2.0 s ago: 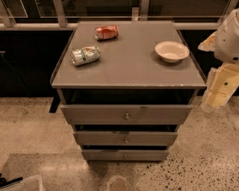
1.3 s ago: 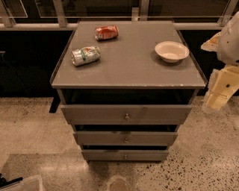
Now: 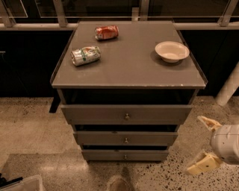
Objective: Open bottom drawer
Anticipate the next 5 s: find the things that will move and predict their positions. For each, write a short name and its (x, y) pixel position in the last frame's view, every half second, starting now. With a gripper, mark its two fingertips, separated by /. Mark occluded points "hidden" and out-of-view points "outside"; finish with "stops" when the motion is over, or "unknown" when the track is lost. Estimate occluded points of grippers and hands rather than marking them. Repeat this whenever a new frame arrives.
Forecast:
robot gripper with yellow fingers: (198, 117)/(186, 172) (197, 116)/(183, 167) (192, 120)/(179, 160) (186, 131)/(181, 145) (182, 138)/(180, 143) (179, 143)/(178, 146) (176, 150)/(174, 153) (170, 159)/(169, 161) (169, 163)/(167, 165) (170, 167)/(168, 169) (171, 172)/(169, 174)

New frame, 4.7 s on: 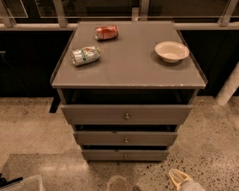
robot gripper with yellow fingers: (171, 170)/(169, 172) (172, 173)/(169, 175) (169, 172)/(167, 174) (165, 170)/(163, 172) (162, 168)/(160, 170) (158, 163)/(156, 165) (155, 158)/(153, 160) (155, 158)/(153, 159) (154, 152)/(152, 154) (152, 148)/(151, 149) (152, 147)/(150, 149)

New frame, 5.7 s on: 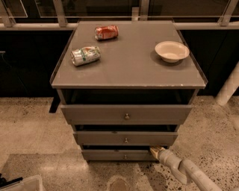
gray wooden drawer with brass knob: (125, 154) (125, 154) (125, 154) (125, 154) (125, 155) (125, 156) (125, 157) (125, 158) stops
robot gripper with yellow fingers: (151, 146)/(150, 148) (151, 146)/(149, 148) (151, 145)/(149, 147) (151, 146)/(149, 147) (151, 147)/(149, 149) (151, 149)/(150, 151) (151, 150)/(150, 152) (151, 152)/(150, 153) (151, 153)/(149, 155) (149, 150)/(147, 152) (147, 151)/(146, 153)

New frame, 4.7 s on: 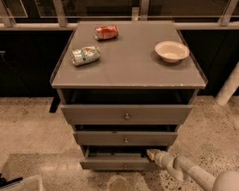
gray wooden drawer with brass knob: (125, 159) (125, 159) (124, 161) (125, 162) (125, 164) (125, 166) (125, 168) (125, 170) stops
robot gripper with yellow fingers: (148, 150)/(146, 151) (146, 152)/(145, 154) (146, 155)/(145, 157) (148, 157)/(146, 159) (149, 160)/(148, 162) (151, 165)/(149, 166) (153, 169)/(151, 171) (155, 175)/(154, 176) (158, 173)/(157, 175) (159, 163)/(158, 164) (159, 162)/(157, 164)

